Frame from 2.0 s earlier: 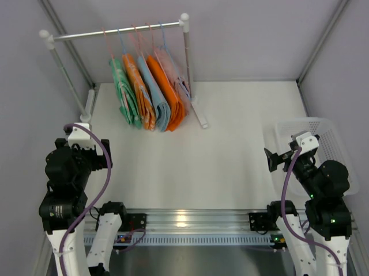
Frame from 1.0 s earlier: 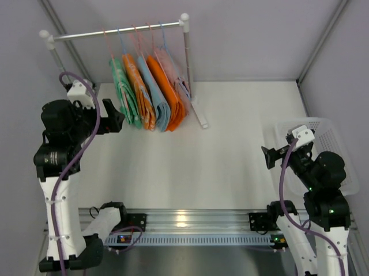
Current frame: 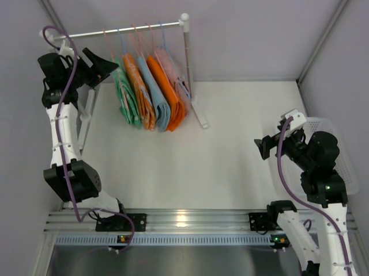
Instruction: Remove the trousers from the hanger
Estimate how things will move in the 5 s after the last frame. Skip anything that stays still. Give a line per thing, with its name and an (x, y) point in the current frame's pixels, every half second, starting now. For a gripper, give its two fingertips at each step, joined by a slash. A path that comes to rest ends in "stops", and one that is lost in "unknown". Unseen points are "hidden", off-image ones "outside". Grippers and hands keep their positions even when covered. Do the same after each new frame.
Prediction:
green patterned trousers: (125, 93) (126, 93) (125, 93) (124, 92) (123, 91) (122, 92) (117, 113) (119, 127) (122, 119) (116, 119) (117, 118)
pink wire hanger: (118, 77) (118, 77) (116, 77) (115, 77) (111, 74) (107, 85) (108, 115) (107, 118) (104, 110) (103, 107) (103, 105)
robot's left gripper: (110, 74)/(118, 65) (123, 71)/(126, 66) (127, 64)/(127, 63) (126, 64)/(126, 64) (124, 61)/(124, 61) (121, 65)/(121, 65) (124, 98)/(124, 98) (120, 97)/(120, 97) (117, 87)/(117, 87) (119, 85)/(119, 85) (119, 82)/(119, 82)
robot's right gripper: (255, 139)/(277, 126) (254, 136)/(276, 124) (254, 136)/(275, 124) (253, 136)/(275, 124) (253, 136)/(274, 123) (251, 136)/(271, 122) (229, 136)/(244, 117) (171, 154)/(183, 128) (142, 157)/(156, 133) (122, 147)/(138, 126) (131, 164)/(145, 141)

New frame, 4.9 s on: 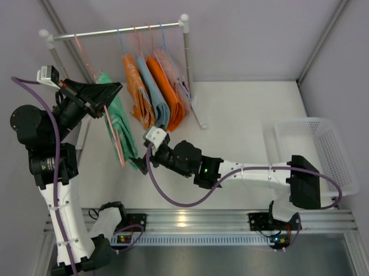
green patterned trousers: (117, 119) (116, 113) (114, 107) (115, 104) (119, 104) (118, 104) (117, 105) (117, 106) (117, 102) (118, 107) (122, 108)
pink wire hanger: (104, 106) (101, 102) (99, 98) (99, 98) (99, 95) (98, 94) (99, 95) (100, 96) (100, 96) (102, 98) (105, 101)
robot's left gripper: (119, 83)/(119, 83) (117, 76)/(117, 76) (115, 75)/(115, 75) (116, 75)/(116, 75) (115, 71)/(115, 71) (114, 70)/(114, 70) (115, 71)/(115, 71) (116, 72)/(116, 72) (116, 73)/(116, 73) (117, 76)/(117, 76) (118, 76)/(118, 76)
robot's right gripper: (129, 157)/(144, 135) (128, 164)/(143, 142) (130, 161)/(145, 141) (120, 149)/(137, 129) (131, 154)/(146, 134) (127, 141)/(144, 122) (122, 135)/(140, 116) (122, 136)/(140, 116) (119, 122)/(139, 104) (118, 116)/(139, 99) (125, 105)/(129, 102)

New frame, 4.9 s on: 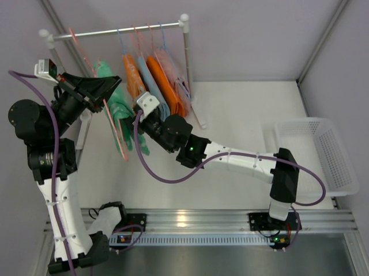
green patterned trousers: (119, 108) (130, 111) (141, 113) (145, 103) (175, 81) (245, 69) (313, 93) (316, 126) (313, 140) (308, 144) (303, 139)
pink wire hanger: (103, 98) (110, 106) (116, 111) (121, 123) (123, 136) (123, 141) stops
robot's left gripper: (118, 77)/(118, 77) (121, 84)/(121, 84) (128, 97)/(128, 97) (131, 110)/(131, 110) (132, 126)/(132, 126) (132, 129)/(132, 129) stops
robot's right gripper: (120, 111)/(132, 100) (131, 104)/(132, 104) (142, 105)/(143, 105) (148, 98)/(149, 97) (168, 78)/(169, 77) (263, 47)/(264, 47) (333, 76)/(335, 76) (340, 110)/(342, 110) (341, 132)/(342, 132) (320, 132)/(322, 132) (303, 127)/(328, 128)

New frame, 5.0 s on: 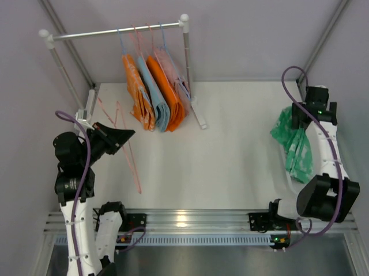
pink wire hanger: (123, 142) (120, 133) (118, 125) (113, 121) (110, 118) (102, 116) (90, 112) (100, 102) (109, 99) (109, 109) (110, 114)
robot's left gripper: (134, 131)/(134, 131) (135, 130)/(135, 130) (130, 116)/(130, 116) (122, 109)/(122, 109) (120, 106)/(120, 106) (121, 104)/(121, 104) (122, 105)/(122, 105) (125, 124)/(129, 121) (126, 124)/(129, 121) (124, 118)/(126, 115) (127, 121)/(128, 118)
robot's right gripper: (302, 126)/(328, 127) (283, 103)/(310, 99) (203, 124)/(211, 114) (128, 150)/(136, 142) (116, 158)/(122, 149) (117, 157)/(119, 154) (119, 154)/(119, 154) (125, 136)/(125, 136) (131, 131)/(131, 131) stops

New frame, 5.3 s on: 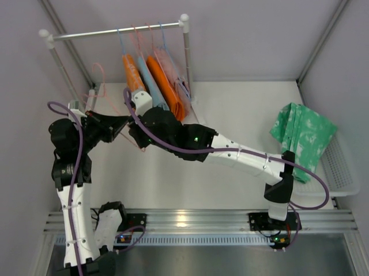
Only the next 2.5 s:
pink wire hanger: (112, 112) (121, 101) (117, 80) (110, 71) stops
robot's left gripper: (129, 117)/(129, 117) (136, 109)/(136, 109) (126, 82)/(126, 82) (121, 73)/(121, 73) (117, 81)/(117, 78) (112, 98)/(118, 85)
robot's right gripper: (129, 133)/(131, 131) (133, 136)/(152, 120) (165, 107)/(185, 94) (167, 108)/(186, 97) (169, 112)/(188, 101) (205, 103)/(226, 95)

